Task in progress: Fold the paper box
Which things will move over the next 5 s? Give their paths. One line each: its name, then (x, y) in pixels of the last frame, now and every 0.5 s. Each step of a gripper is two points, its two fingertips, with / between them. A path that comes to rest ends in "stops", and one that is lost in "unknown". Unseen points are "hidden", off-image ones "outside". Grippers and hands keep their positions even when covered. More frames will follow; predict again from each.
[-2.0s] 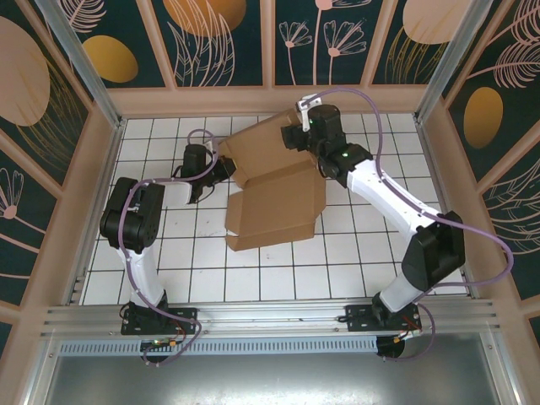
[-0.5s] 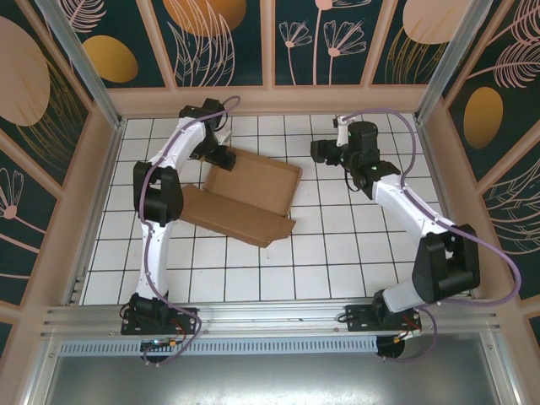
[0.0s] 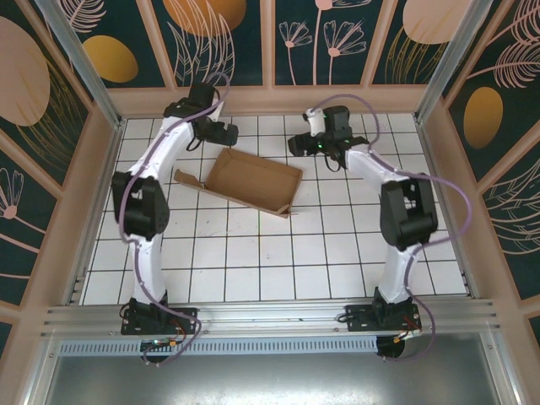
brown cardboard box: (247, 183) (247, 184) (268, 167) (275, 161) (270, 158) (249, 143) (247, 142) (248, 143) (250, 146) (254, 150) (258, 156)
robot's left gripper: (203, 133)/(230, 138) (166, 130)/(199, 128) (157, 128)/(190, 124) (167, 130)/(199, 127) (172, 131)/(204, 129) (165, 146)/(195, 138) (198, 172)/(224, 162) (212, 189)/(228, 178) (220, 188)/(223, 187) stops
robot's right gripper: (292, 143)/(311, 136) (260, 159)/(274, 147) (304, 163)/(323, 162) (332, 161)/(349, 165) (319, 190)/(333, 192) (263, 199)/(281, 194) (288, 178)/(311, 175) (303, 181)/(326, 180) (304, 182)/(326, 180) (308, 163)/(333, 162) (303, 171)/(315, 169)

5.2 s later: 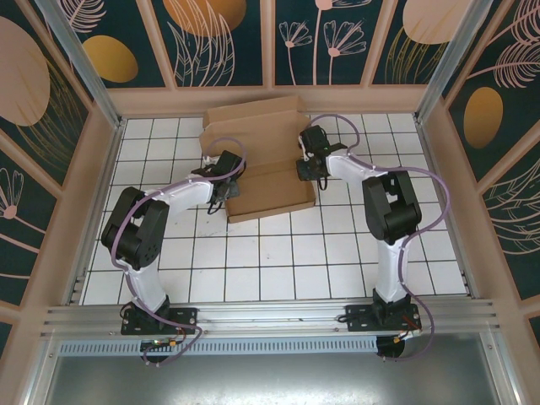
brown cardboard box: (260, 158) (260, 158) (260, 158) (260, 158) (261, 158) (261, 158) (260, 158) (260, 157) (261, 159) (267, 162) (271, 163)
robot's left gripper: (222, 190)/(222, 190) (222, 190)/(222, 190) (222, 190)/(222, 190) (222, 190)/(222, 190) (222, 189)/(222, 189) (222, 189)/(222, 189) (222, 189)/(222, 189) (222, 189)/(222, 189) (222, 189)/(222, 189) (226, 190)/(230, 190) (227, 160)/(255, 162)
robot's right gripper: (304, 173)/(313, 171) (304, 178)/(311, 176) (305, 181)/(308, 180) (306, 180)/(308, 180) (303, 181)/(316, 178) (302, 189)/(314, 187) (309, 195)/(310, 195) (310, 193)/(311, 192) (302, 179)/(320, 178) (309, 171)/(329, 172) (331, 137)/(354, 134)

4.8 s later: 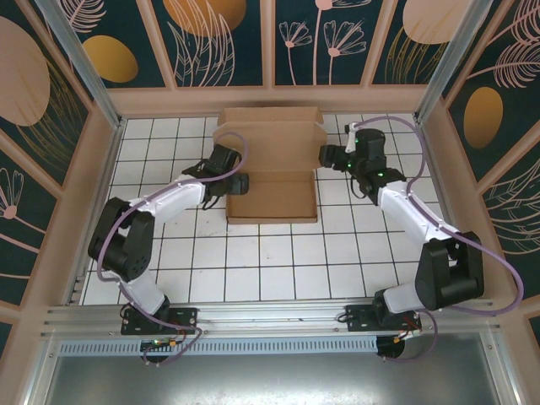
brown cardboard box: (271, 163) (271, 163) (271, 163) (271, 162) (269, 170) (274, 177) (278, 176) (283, 174) stops
robot's left gripper: (220, 182)/(242, 183) (217, 118)/(245, 122) (209, 114)/(233, 133) (210, 124)/(233, 144) (196, 121)/(221, 138) (197, 125)/(216, 139) (201, 127)/(222, 143) (205, 116)/(227, 134) (209, 136)/(229, 152) (217, 148)/(224, 154) (223, 149)/(228, 153)
robot's right gripper: (324, 150)/(347, 151) (325, 125)/(346, 117) (317, 123)/(330, 115) (320, 132)/(320, 132) (316, 138)/(316, 138) (317, 136)/(317, 136) (319, 133)/(319, 133) (323, 132)/(323, 132) (327, 129)/(327, 129) stops

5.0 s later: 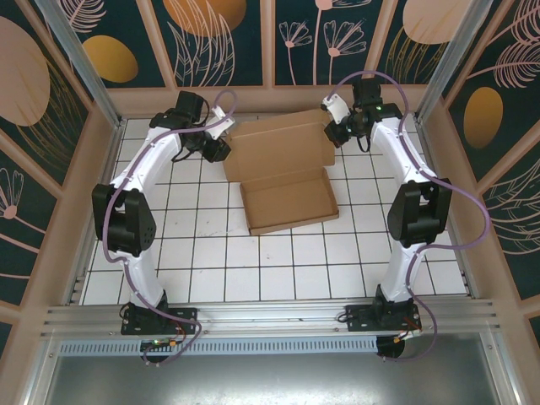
brown cardboard box: (282, 170) (281, 170) (276, 157) (273, 147) (274, 152) (272, 162) (270, 172) (270, 178) (271, 181) (271, 184) (272, 186)
robot's left gripper: (223, 150)/(228, 153) (227, 151)/(227, 151) (223, 133)/(223, 133) (230, 124)/(230, 124) (231, 127)/(231, 127) (230, 138)/(230, 138) (228, 149)/(228, 149) (228, 158)/(228, 158) stops
robot's right gripper: (327, 133)/(328, 133) (328, 134)/(328, 134) (319, 122)/(320, 122) (321, 125)/(321, 125) (320, 132)/(320, 132) (318, 143)/(318, 143) (317, 157)/(317, 157) (316, 168)/(316, 168) (303, 169)/(318, 173) (313, 174)/(337, 177) (332, 124)/(358, 131)

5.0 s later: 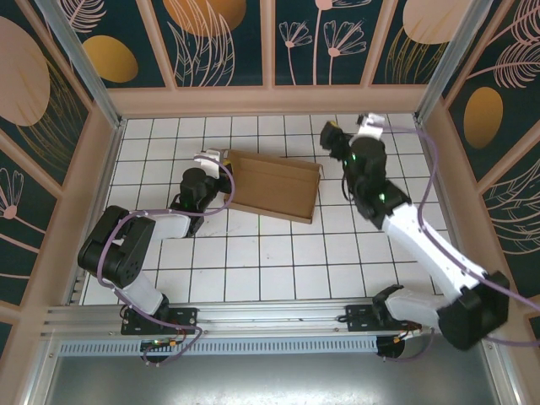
robot's left gripper: (228, 162)/(228, 162) (225, 168)/(230, 169) (210, 170)/(224, 172) (206, 162)/(229, 166) (211, 157)/(226, 162) (223, 154)/(229, 157) stops
robot's right gripper: (332, 125)/(358, 132) (303, 139)/(328, 142) (300, 143)/(324, 144) (299, 147)/(322, 149) (298, 147)/(322, 149) (298, 147)/(321, 149) (298, 147)/(321, 149) (291, 143)/(316, 146) (331, 138)/(352, 147) (334, 188)/(339, 192) (318, 190)/(318, 190)

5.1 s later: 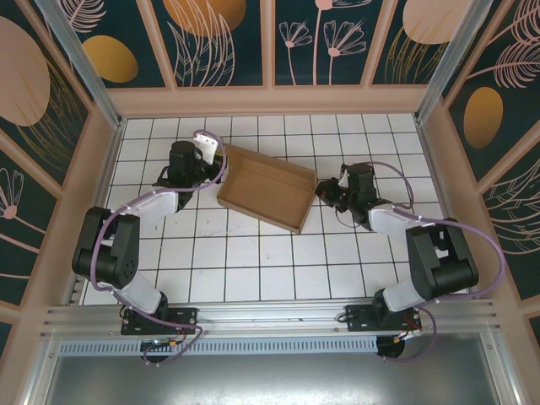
robot's left gripper: (225, 157)/(225, 157) (225, 157)/(225, 157) (224, 159)/(224, 159) (227, 166)/(227, 166) (224, 173)/(230, 174) (214, 182)/(231, 187) (201, 185)/(222, 190) (207, 160)/(230, 160) (216, 175)/(234, 176) (219, 180)/(233, 181) (220, 182)/(237, 183)
robot's right gripper: (316, 189)/(316, 189) (312, 188)/(312, 188) (318, 183)/(318, 183) (328, 154)/(339, 159) (282, 158)/(298, 157) (282, 171)/(297, 171) (280, 173)/(295, 173) (281, 181)/(296, 181) (292, 181)/(315, 184) (302, 196)/(321, 201) (311, 179)/(317, 180)

